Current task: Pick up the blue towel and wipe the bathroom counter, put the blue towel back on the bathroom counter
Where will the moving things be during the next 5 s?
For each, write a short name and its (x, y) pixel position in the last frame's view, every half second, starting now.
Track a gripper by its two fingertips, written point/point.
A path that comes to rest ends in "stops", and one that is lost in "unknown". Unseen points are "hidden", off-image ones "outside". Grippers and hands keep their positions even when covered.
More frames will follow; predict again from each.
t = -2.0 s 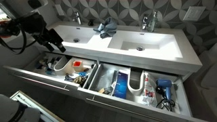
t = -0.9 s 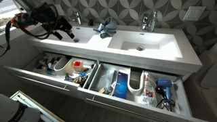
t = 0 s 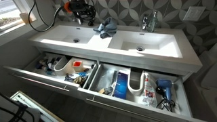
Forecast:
blue towel: (107, 28) (107, 28) (107, 28) (107, 28) (107, 28) (107, 28) (107, 28) (107, 28) (104, 26) (98, 27) (92, 32)
gripper: (94, 22)/(84, 22) (101, 19)/(91, 19) (101, 18)/(91, 19) (104, 24)/(96, 24) (107, 28)/(100, 26) (110, 30)/(103, 28) (108, 30)/(105, 29) (107, 29)/(105, 28) (104, 24)/(102, 24) (97, 24)/(95, 24) (91, 29)/(89, 29)

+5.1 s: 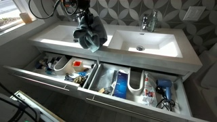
blue towel: (91, 34) (90, 38) (92, 42) (95, 44) (99, 46) (106, 48) (104, 47) (91, 44) (84, 43) (91, 45) (102, 47)
gripper: (91, 30)/(89, 29) (90, 33)/(88, 33) (92, 42)/(91, 42) (94, 44)/(92, 43) (100, 45)/(98, 45) (108, 48)/(107, 47) (105, 47)/(103, 47) (90, 43)/(89, 43) (82, 42)/(80, 42) (91, 44)/(90, 44) (105, 48)/(103, 47)

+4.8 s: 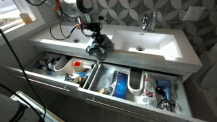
blue towel: (100, 47) (104, 47) (89, 44) (77, 43) (65, 42) (57, 42) (55, 41) (50, 40) (43, 39) (39, 38) (44, 41)
gripper: (101, 47)/(99, 47) (105, 48)/(103, 47) (89, 44)/(87, 44) (76, 41)/(73, 41) (66, 40)/(63, 40) (58, 40)/(55, 40) (57, 39)/(55, 40) (45, 38)/(42, 38) (39, 36)/(36, 36) (40, 37)/(37, 37) (48, 40)/(44, 40)

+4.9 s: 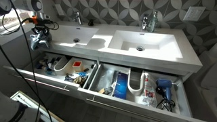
blue towel: (41, 40) (53, 44) (57, 47) (62, 46) (73, 40) (83, 32) (94, 25) (98, 22) (102, 19) (105, 19) (106, 23)
gripper: (45, 39)/(42, 39) (55, 43)/(52, 43) (59, 46)/(56, 46) (64, 45)/(61, 45) (77, 45)/(75, 44) (89, 46)/(88, 45) (93, 23)/(92, 23) (95, 13)/(94, 12) (99, 12)/(98, 11) (105, 15)/(103, 14) (108, 16)/(103, 14)

